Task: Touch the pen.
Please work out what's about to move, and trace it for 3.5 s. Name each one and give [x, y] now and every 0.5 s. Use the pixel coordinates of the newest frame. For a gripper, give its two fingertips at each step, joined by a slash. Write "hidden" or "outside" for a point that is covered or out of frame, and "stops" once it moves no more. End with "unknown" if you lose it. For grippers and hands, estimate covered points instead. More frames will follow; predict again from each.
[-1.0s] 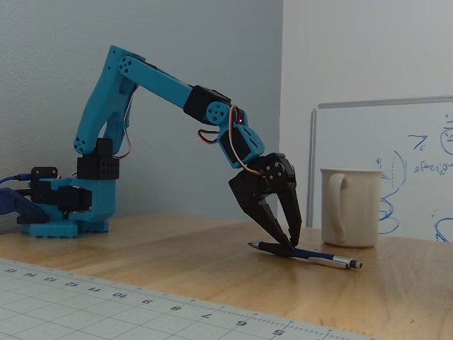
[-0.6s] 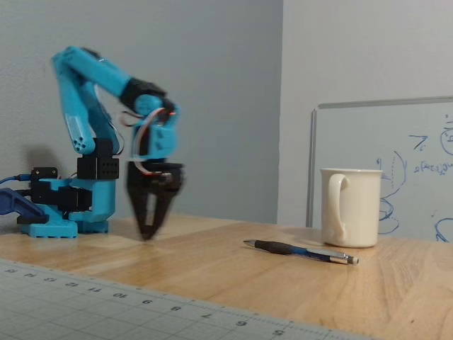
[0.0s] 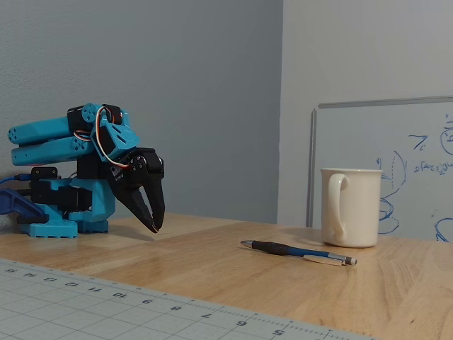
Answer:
gripper: [158, 231]/[158, 231] [158, 231]/[158, 231] [159, 231]/[159, 230] [186, 187]/[186, 187] [261, 203]/[261, 203] [272, 235]/[272, 235] [274, 241]/[274, 241] [273, 242]/[273, 242]

